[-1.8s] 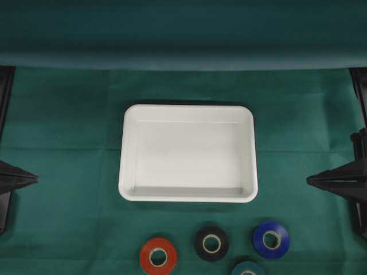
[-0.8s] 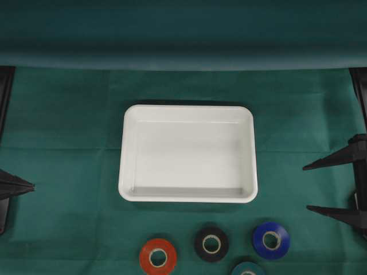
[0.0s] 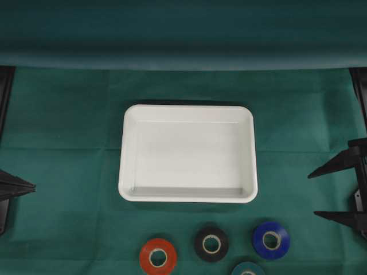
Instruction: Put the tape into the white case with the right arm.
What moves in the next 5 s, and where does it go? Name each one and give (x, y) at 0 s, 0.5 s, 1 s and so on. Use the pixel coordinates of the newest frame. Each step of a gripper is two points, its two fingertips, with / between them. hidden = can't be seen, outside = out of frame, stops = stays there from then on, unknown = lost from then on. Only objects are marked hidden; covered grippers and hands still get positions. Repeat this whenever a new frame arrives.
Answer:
right gripper: (308, 176)/(314, 213) (297, 184)/(304, 219) (267, 196)/(276, 231) (229, 208)/(237, 243) (199, 217)/(209, 254) (170, 226)/(181, 265) (147, 235)/(159, 274) (149, 238)/(159, 272) (153, 246)/(159, 267) (158, 253)/(161, 263) (159, 254)/(162, 263)

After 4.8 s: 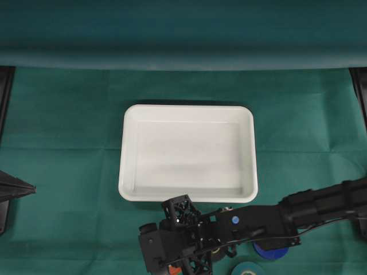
red tape roll: (163, 260) (162, 259) (153, 201) (154, 147) (153, 138) (154, 141) (152, 138) stops
left gripper: (36, 187)/(36, 191) (36, 187)/(36, 191) (36, 187)/(36, 191) (36, 187)/(36, 191) (36, 187)/(36, 191) (36, 187)/(36, 191) (38, 190)/(38, 194) (44, 197)/(44, 201) (45, 198)/(45, 202) stops
right gripper: (159, 254)/(162, 264) (158, 253)/(161, 263) (151, 196)/(153, 204) (154, 140)/(154, 147) (154, 131)/(153, 138) (154, 123)/(154, 142) (159, 112)/(157, 146) (189, 115)/(187, 149) (234, 127)/(233, 164) (269, 143)/(269, 175) (277, 153)/(278, 184)

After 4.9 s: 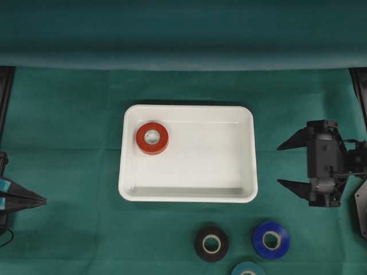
right gripper: (277, 149)/(277, 180) (279, 170)/(282, 203) (284, 182)/(289, 215) (289, 194)/(297, 227) (279, 210)/(289, 242) (260, 228)/(273, 260) (249, 239)/(264, 268) (239, 250)/(255, 274) (230, 252)/(247, 274) (236, 260)/(247, 274) (239, 264)/(246, 274)

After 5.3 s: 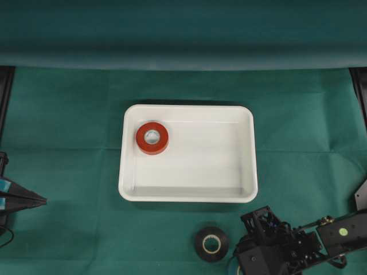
teal tape roll: (245, 272) (238, 252) (232, 199) (234, 149) (235, 137) (230, 134) (226, 132) stops
right gripper: (241, 266)/(245, 274) (236, 246)/(240, 255) (233, 192)/(234, 200) (236, 143)/(236, 150) (238, 131)/(237, 138) (239, 124)/(236, 140) (253, 124)/(249, 148) (275, 130)/(271, 157) (297, 136)/(292, 166) (294, 169)/(297, 201) (294, 208)/(306, 239)

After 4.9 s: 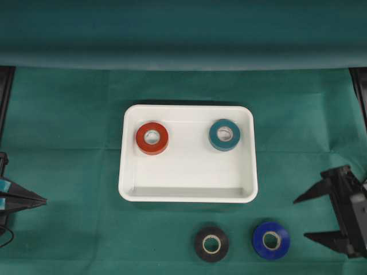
right gripper: (293, 202)/(303, 234) (299, 227)/(315, 258) (293, 231)/(308, 262) (255, 250)/(273, 271) (199, 270)/(217, 274) (177, 274)/(195, 274) (176, 274)/(193, 274) (177, 274)/(190, 274) (182, 274)/(187, 274) (182, 274)/(186, 274) (183, 251)/(186, 253)

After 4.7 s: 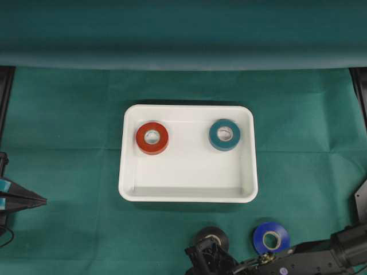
white tape roll: hidden hidden hidden (188, 182) (190, 176) (188, 172) stops
right gripper: (182, 274)/(186, 274) (183, 238)/(186, 241) (184, 202)/(185, 208) (185, 177)/(186, 185) (188, 171)/(188, 179) (186, 159)/(188, 187) (192, 158)/(194, 191) (234, 152)/(235, 185) (275, 159)/(276, 191) (300, 164)/(301, 196) (303, 183)/(309, 215)

